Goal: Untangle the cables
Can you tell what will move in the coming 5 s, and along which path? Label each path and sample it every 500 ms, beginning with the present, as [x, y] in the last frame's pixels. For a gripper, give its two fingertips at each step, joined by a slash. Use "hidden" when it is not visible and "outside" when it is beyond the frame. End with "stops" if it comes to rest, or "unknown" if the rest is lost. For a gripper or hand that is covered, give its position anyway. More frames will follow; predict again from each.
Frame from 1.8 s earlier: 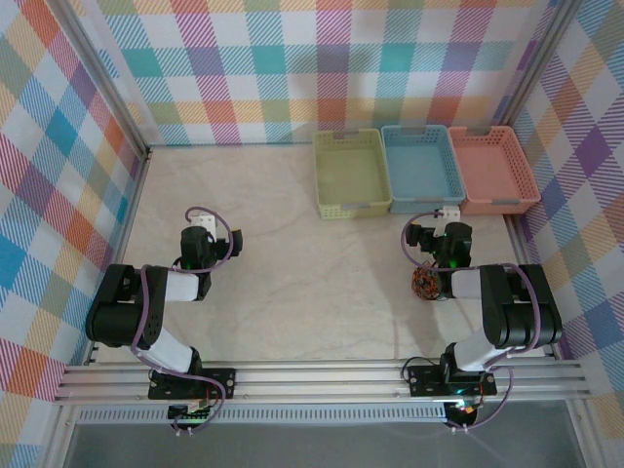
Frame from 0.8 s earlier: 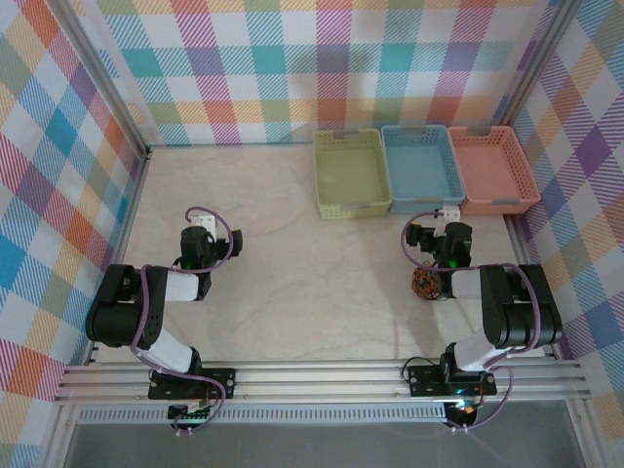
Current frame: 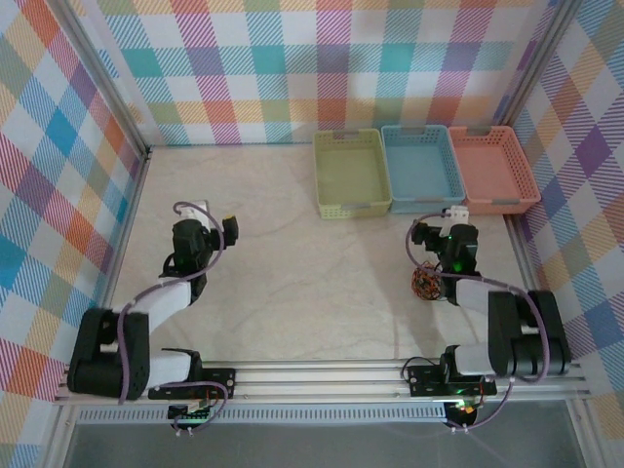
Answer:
green plastic basket: [352, 173] [352, 173] [352, 173] [352, 173] [347, 173] [325, 173] [302, 173] [286, 175] [278, 177] stops
blue plastic basket: [422, 169] [422, 169] [422, 169] [422, 169] [418, 168] [396, 167] [375, 166] [357, 167] [349, 168] stops
pink plastic basket: [492, 170] [492, 170] [492, 170] [492, 170] [488, 169] [466, 167] [444, 164] [427, 164] [418, 165] stops
robot's left gripper: [194, 221]/[228, 218] [202, 205]/[229, 187] [204, 255]/[234, 244] [202, 261]/[234, 252] [202, 261]/[234, 252] [202, 261]/[234, 252] [202, 261]/[234, 252] [202, 261]/[233, 251] [201, 261]/[233, 251] [200, 250]/[231, 237] [230, 256]/[255, 244]
robot's right gripper: [421, 220]/[455, 223] [437, 200]/[470, 209] [440, 170]/[468, 180] [443, 164]/[465, 171] [445, 175]/[466, 179] [444, 175]/[445, 175] [412, 173]/[414, 173] [392, 174]/[394, 174] [381, 175]/[382, 175] [376, 170]/[386, 171] [376, 197]/[389, 199]

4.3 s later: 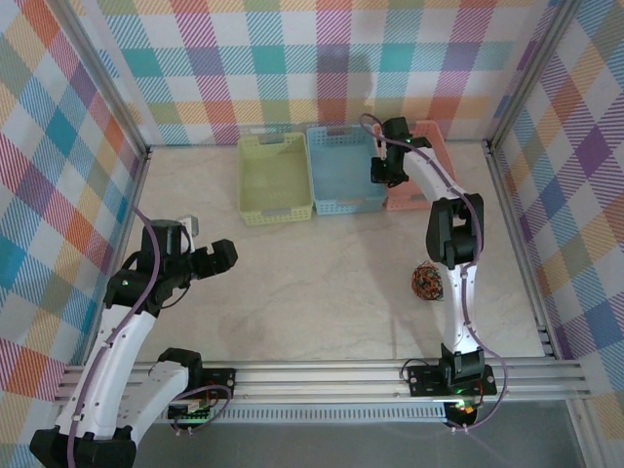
multicolored cable bundle: [430, 282] [430, 282] [430, 282] [430, 282] [430, 282] [430, 282] [430, 282] [430, 282] [430, 282] [418, 281] [392, 280]
thin black cable: [431, 281] [431, 281] [431, 281] [431, 281] [431, 281] [431, 281] [431, 281] [431, 281] [431, 281] [419, 281] [393, 279]
thin orange cable: [427, 283] [427, 283] [427, 283] [427, 283] [427, 283] [427, 283] [427, 283] [427, 283] [427, 283] [415, 282] [389, 282]
robot's left gripper: [199, 260]/[231, 251] [220, 250]/[244, 236] [232, 237]/[257, 228] [241, 237]/[266, 227] [240, 238]/[266, 227] [264, 228]/[288, 220] [255, 233]/[282, 225] [251, 236]/[279, 228] stops
robot's right gripper: [375, 178]/[383, 179] [376, 167]/[390, 169] [374, 222]/[386, 224] [378, 222]/[392, 223] [384, 223]/[398, 225] [384, 224]/[398, 226] [388, 225]/[403, 228] [415, 236]/[431, 245] [417, 238]/[438, 249] [423, 264]/[443, 278] [374, 262]/[392, 271]

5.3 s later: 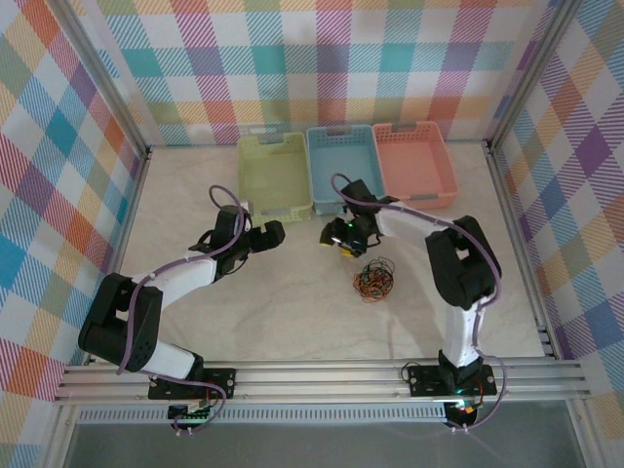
multicolored cable bundle: [374, 280] [378, 281] [373, 281] [339, 270] [320, 259] [322, 254] stops
thin black cable: [376, 276] [380, 277] [375, 278] [339, 267] [319, 256] [321, 250] stops
thin orange cable: [372, 284] [377, 284] [372, 285] [338, 274] [320, 264] [323, 259] stops
robot's left gripper: [251, 237]/[279, 230] [252, 237]/[279, 230] [252, 237]/[279, 230] [252, 237]/[279, 230] [256, 237]/[283, 230] [272, 237]/[294, 232] [282, 239]/[302, 234] [284, 238]/[302, 234] [285, 238]/[303, 233] [287, 239]/[303, 234] [305, 231]/[317, 228]
robot's right gripper: [325, 243]/[341, 251] [359, 227]/[381, 234] [379, 273]/[400, 283] [331, 261]/[348, 269] [315, 230]/[330, 235] [341, 233]/[353, 233] [329, 234]/[337, 234] [323, 231]/[330, 231] [323, 238]/[326, 238] [329, 236]/[329, 236] [327, 229]/[328, 229]

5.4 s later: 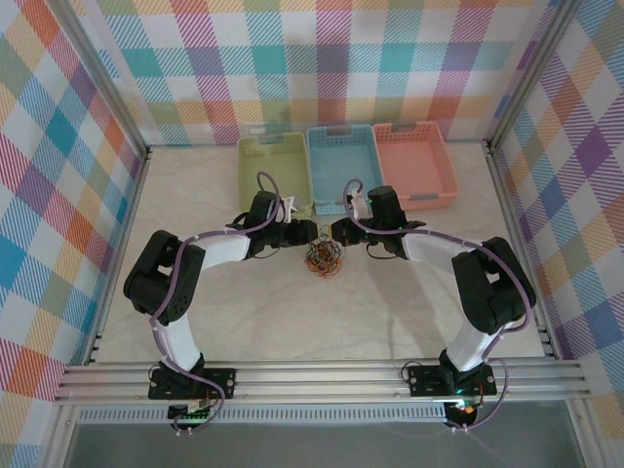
multicolored cable bundle: [325, 255] [325, 256] [324, 254] [320, 250] [317, 248] stops
thin black cable: [325, 249] [325, 250] [324, 245] [324, 238] [328, 228] [337, 217] [354, 216] [367, 231] [369, 242] stops
thin orange cable: [325, 259] [325, 259] [324, 257] [320, 254] [318, 252] stops
robot's right gripper: [329, 231]/[329, 231] [329, 230]/[330, 230] [328, 225]/[329, 225] [334, 214]/[334, 214] [346, 214]/[347, 214] [366, 210]/[366, 210] [396, 182]/[397, 182] [420, 214]/[435, 221] [369, 207]/[381, 210] [349, 231]/[361, 233] [350, 247]/[364, 246]

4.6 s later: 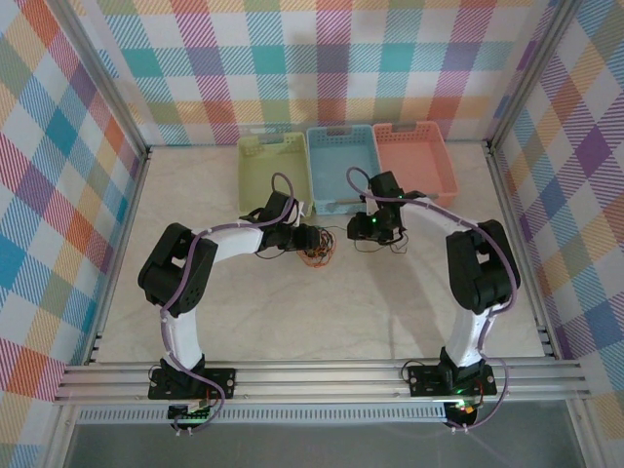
multicolored cable bundle: [316, 246] [316, 246] [316, 246] [316, 246] [324, 247] [329, 246] [327, 247] stops
thin black cable: [369, 242] [369, 242] [369, 242] [371, 239] [396, 231] [415, 228] [438, 213] [459, 192] [419, 176] [380, 161] [350, 162]
robot's right gripper: [351, 236]/[363, 237] [350, 248]/[364, 247] [356, 249]/[362, 248] [366, 242]/[366, 241] [423, 224]/[424, 224] [447, 220]/[447, 221] [453, 186]/[453, 187] [472, 160]/[472, 160] [423, 168]/[424, 168] [388, 138]/[389, 139] [348, 124]/[356, 130]

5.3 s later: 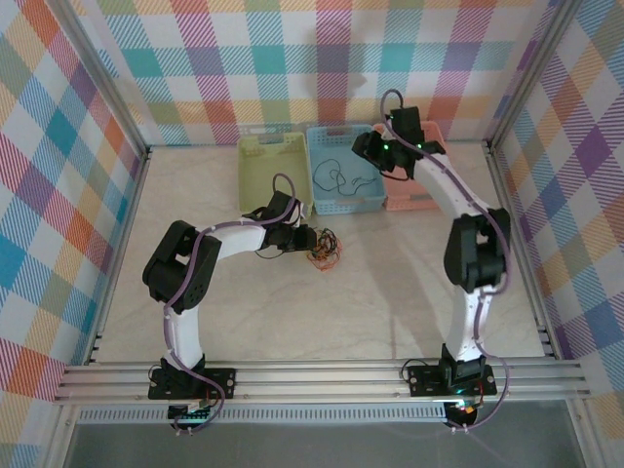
thin orange cable: [326, 252] [326, 252] [326, 252] [326, 252] [326, 252] [326, 252] [327, 248] [328, 245] [330, 242] [336, 222] [335, 243]
robot's right gripper: [354, 148]/[364, 155] [342, 223]/[349, 223] [331, 228]/[339, 228] [334, 234]/[342, 232] [334, 239]/[340, 238] [336, 241]/[338, 241] [339, 240]/[340, 239] [343, 237]/[344, 237] [346, 217]/[346, 217] [359, 180]/[359, 180] [360, 216]/[361, 216]

